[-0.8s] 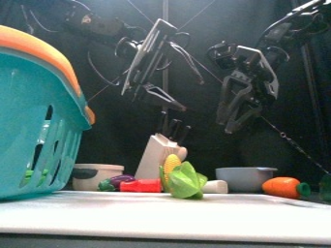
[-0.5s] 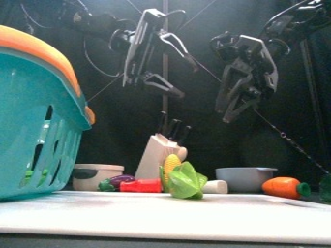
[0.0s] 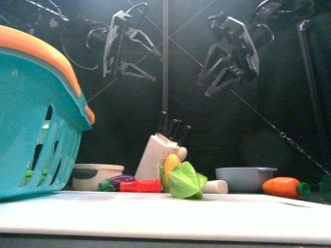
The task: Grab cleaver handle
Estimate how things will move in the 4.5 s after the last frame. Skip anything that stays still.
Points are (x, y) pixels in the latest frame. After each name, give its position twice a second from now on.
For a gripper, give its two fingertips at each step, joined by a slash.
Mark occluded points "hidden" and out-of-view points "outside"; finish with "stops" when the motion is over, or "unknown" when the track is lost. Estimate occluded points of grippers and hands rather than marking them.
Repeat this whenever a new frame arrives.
cleaver with black handle: (156, 142) (156, 142) (156, 142) (156, 142) (156, 142) (156, 142) (154, 142) (154, 140) (155, 134) (157, 119)
beige knife block: (159, 162) (159, 162) (159, 162) (159, 162) (159, 162) (159, 162) (158, 162) (155, 162) (153, 162) (150, 162)
left gripper: (161, 57)/(155, 80) (141, 80)/(135, 94) (126, 90)/(120, 100) (114, 91)/(110, 101) (114, 92)/(109, 104) (113, 92)/(108, 104) (113, 93)/(108, 105) stops
right gripper: (200, 84)/(207, 96) (180, 95)/(190, 103) (166, 105)/(179, 111) (158, 113)/(172, 118) (154, 117)/(167, 122) (152, 118)/(166, 122) (154, 119)/(163, 122) (156, 118)/(160, 119) (155, 111)/(159, 113) (157, 95)/(161, 97)

